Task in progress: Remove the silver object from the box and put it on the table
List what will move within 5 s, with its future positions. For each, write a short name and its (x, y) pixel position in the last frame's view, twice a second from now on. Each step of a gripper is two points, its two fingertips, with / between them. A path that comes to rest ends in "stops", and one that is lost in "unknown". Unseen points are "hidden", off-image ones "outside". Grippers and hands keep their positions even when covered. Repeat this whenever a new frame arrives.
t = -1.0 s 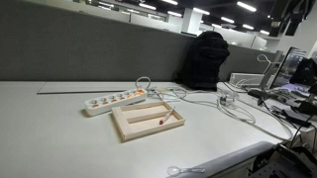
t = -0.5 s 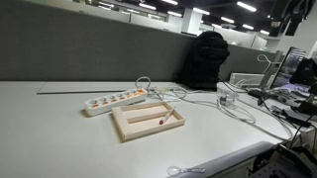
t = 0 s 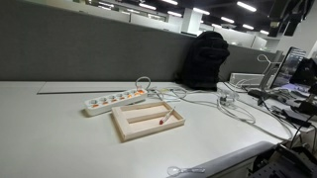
gripper: (287, 35)/(273, 36) (258, 48)/(244, 50) (220, 70)/(203, 71) (201, 81)/(182, 80) (201, 81)/(182, 80) (196, 89)/(177, 88) (187, 101)/(169, 100) (180, 111)/(162, 111) (178, 116)/(159, 116) (172, 118)/(161, 118) (168, 117)/(163, 117)

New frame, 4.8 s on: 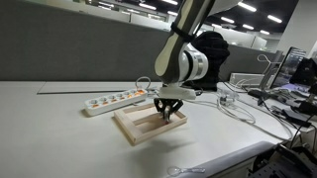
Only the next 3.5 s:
silver pen with red cap: (167, 116) (169, 108) (184, 94) (197, 97) (196, 109) (193, 111) stops
gripper: (169, 118)/(163, 118) (170, 112)/(164, 111) (185, 98)/(180, 97) (199, 101)/(194, 100) (197, 113)/(192, 112) (194, 116)/(189, 114) stops

